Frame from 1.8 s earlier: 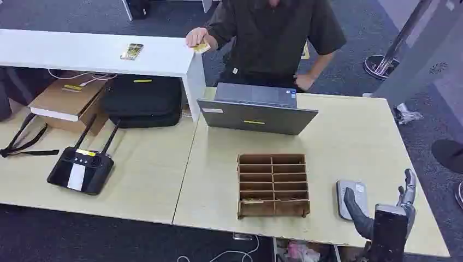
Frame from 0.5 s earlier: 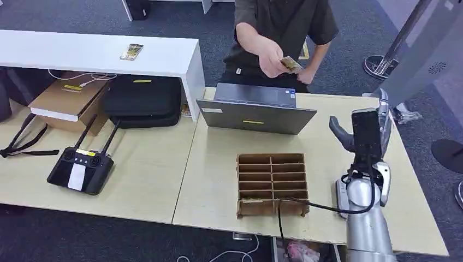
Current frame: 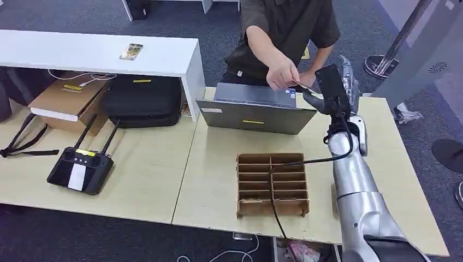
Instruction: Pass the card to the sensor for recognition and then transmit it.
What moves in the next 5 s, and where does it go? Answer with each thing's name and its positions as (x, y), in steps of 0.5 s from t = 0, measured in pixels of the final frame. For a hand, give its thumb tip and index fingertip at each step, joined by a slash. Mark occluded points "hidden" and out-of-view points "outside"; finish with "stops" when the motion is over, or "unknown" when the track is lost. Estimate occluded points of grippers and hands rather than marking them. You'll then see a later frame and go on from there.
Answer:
gold card: (306, 87) (291, 90) (289, 91) (287, 93) (285, 95) (285, 94) (292, 94) (304, 91) (311, 92) (316, 94) (324, 95)
robot hand: (305, 93)/(341, 56) (292, 95)/(322, 59) (290, 97)/(322, 59) (289, 100)/(323, 59) (287, 102)/(323, 59) (287, 103)/(323, 60) (294, 100)/(330, 62) (308, 95)/(325, 76) (316, 93)/(320, 84) (322, 93)/(327, 86) (333, 91)/(339, 87)
human hand on the left: (297, 78)/(294, 85) (284, 81)/(278, 85) (282, 83)/(276, 87) (281, 84)/(274, 88) (279, 85)/(273, 89) (279, 86)/(273, 90) (284, 85)/(278, 90) (294, 83)/(289, 89) (271, 75)/(268, 81) (230, 75)/(227, 79) (210, 84)/(207, 87)

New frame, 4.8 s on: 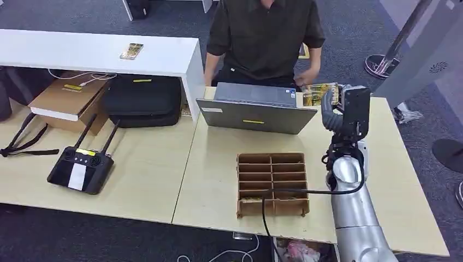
gold card: (320, 95) (329, 95) (339, 95) (351, 97) (360, 107) (366, 118) (369, 135) (372, 153) (376, 168) (382, 173) (385, 179)
robot hand: (329, 91)/(336, 87) (338, 92)/(345, 88) (348, 92)/(354, 89) (361, 95)/(367, 91) (370, 105)/(373, 99) (376, 117)/(381, 112) (379, 135)/(383, 131) (381, 154)/(385, 150) (385, 170)/(388, 166) (391, 175)/(395, 172) (394, 181)/(398, 177)

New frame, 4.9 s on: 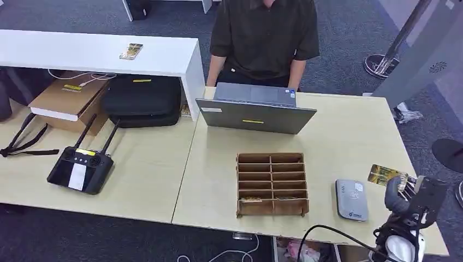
gold card: (386, 177) (378, 185) (370, 192) (363, 199) (360, 202) (373, 190) (382, 169) (381, 149) (343, 104) (317, 87) (273, 74)
robot hand: (396, 179)/(400, 176) (387, 186)/(392, 183) (378, 193)/(383, 190) (370, 200)/(376, 197) (367, 203)/(373, 200) (381, 192)/(387, 188) (391, 171)/(397, 166) (390, 150)/(396, 146) (350, 102)/(355, 97) (320, 87)/(326, 81) (311, 93)/(326, 81)
human hand on the left: outside outside outside outside outside (237, 72)/(233, 80) (252, 70)/(249, 78) (279, 65)/(275, 75) (311, 75)/(306, 84) (309, 81)/(305, 92) (269, 68)/(264, 77)

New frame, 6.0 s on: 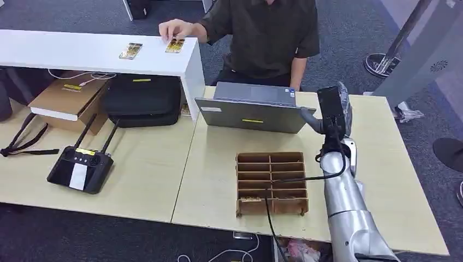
gray laptop: (255, 109) (255, 109) (255, 109) (255, 109) (254, 107) (249, 102) (246, 98) stops
robot hand: (302, 111)/(339, 83) (318, 101)/(363, 73) (349, 90)/(408, 59) (378, 95)/(444, 62) (389, 103)/(456, 68) outside outside (406, 203)/(443, 159) (384, 209)/(421, 167) (358, 213)/(390, 172) (336, 215)/(359, 172)
human hand on the left: (179, 37)/(170, 40) (190, 31)/(182, 41) (192, 28)/(180, 38) (204, 46)/(193, 58) (223, 73)/(215, 80) (220, 73)/(213, 78) (218, 72)/(212, 77) outside outside outside outside

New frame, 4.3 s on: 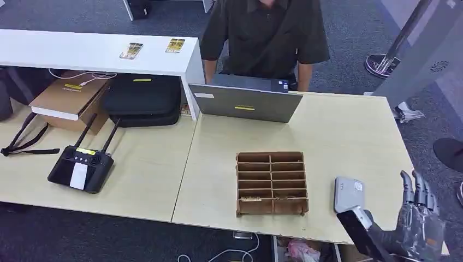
robot hand: (367, 212)/(403, 172) (345, 214)/(372, 172) (325, 217)/(344, 172) (315, 220)/(330, 176) (307, 223)/(318, 178) (310, 223)/(317, 178) (313, 222)/(315, 179) (308, 217)/(306, 174) (297, 208)/(292, 166) (297, 211)/(292, 170) (297, 220)/(294, 178)

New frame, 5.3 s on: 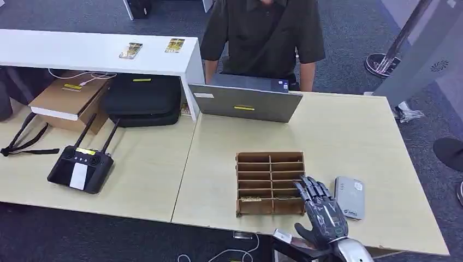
robot hand: (297, 225)/(295, 182) (284, 218)/(283, 176) (282, 218)/(281, 176) (292, 216)/(290, 175) (297, 216)/(297, 175) (296, 216)/(295, 174) (296, 216)/(295, 174) (298, 206)/(296, 192) (299, 205)/(295, 197) (306, 196)/(302, 188) (313, 189)/(308, 179)

